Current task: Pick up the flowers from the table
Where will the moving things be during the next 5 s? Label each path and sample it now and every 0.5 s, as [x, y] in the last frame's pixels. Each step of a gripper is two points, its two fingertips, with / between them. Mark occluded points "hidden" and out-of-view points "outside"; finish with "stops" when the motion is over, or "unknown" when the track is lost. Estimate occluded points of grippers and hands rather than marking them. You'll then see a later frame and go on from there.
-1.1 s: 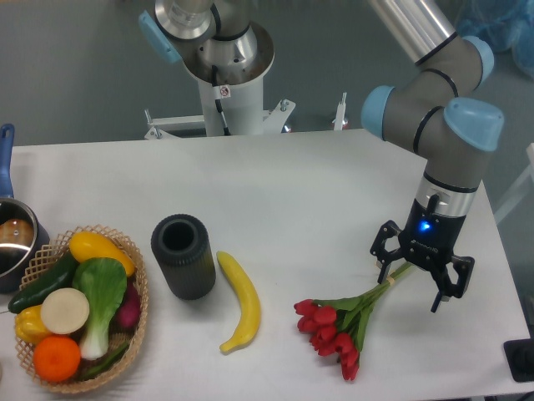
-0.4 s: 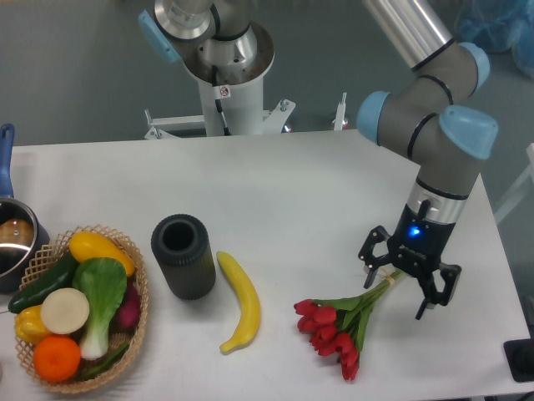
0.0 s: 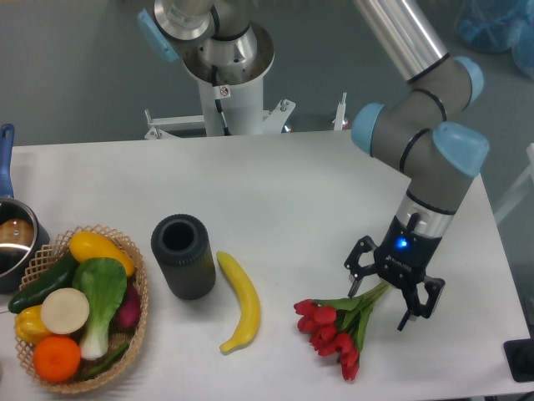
gripper: [398, 326]/[352, 296] [391, 339]/[348, 308] [402, 332]/[359, 301] [387, 324]/[348, 291] [373, 332]/[337, 298] [372, 330]/[336, 296] [372, 327]/[336, 295] [372, 330]/[336, 298] [371, 333]/[336, 301] stops

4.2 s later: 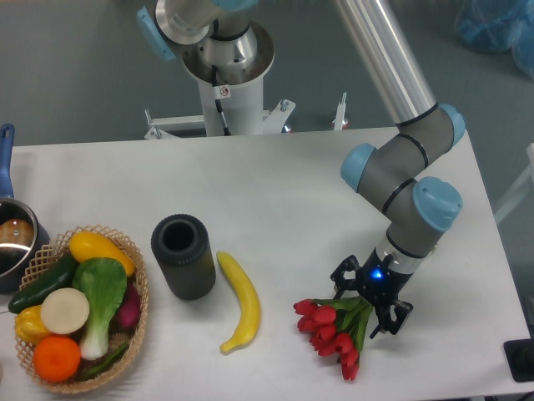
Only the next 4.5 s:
red tulip bouquet: [350, 317] [350, 317] [350, 317] [350, 317] [350, 317] [350, 319] [350, 320] [346, 315] [345, 282] [345, 254]
gripper: [372, 334]/[337, 302] [372, 335]/[337, 303] [370, 336]/[336, 304] [368, 337]/[334, 305] [367, 338]/[337, 307] [361, 334]/[341, 314] [361, 330]/[346, 315] [359, 325]/[341, 310] [356, 306]/[333, 290] [361, 259]/[336, 243]

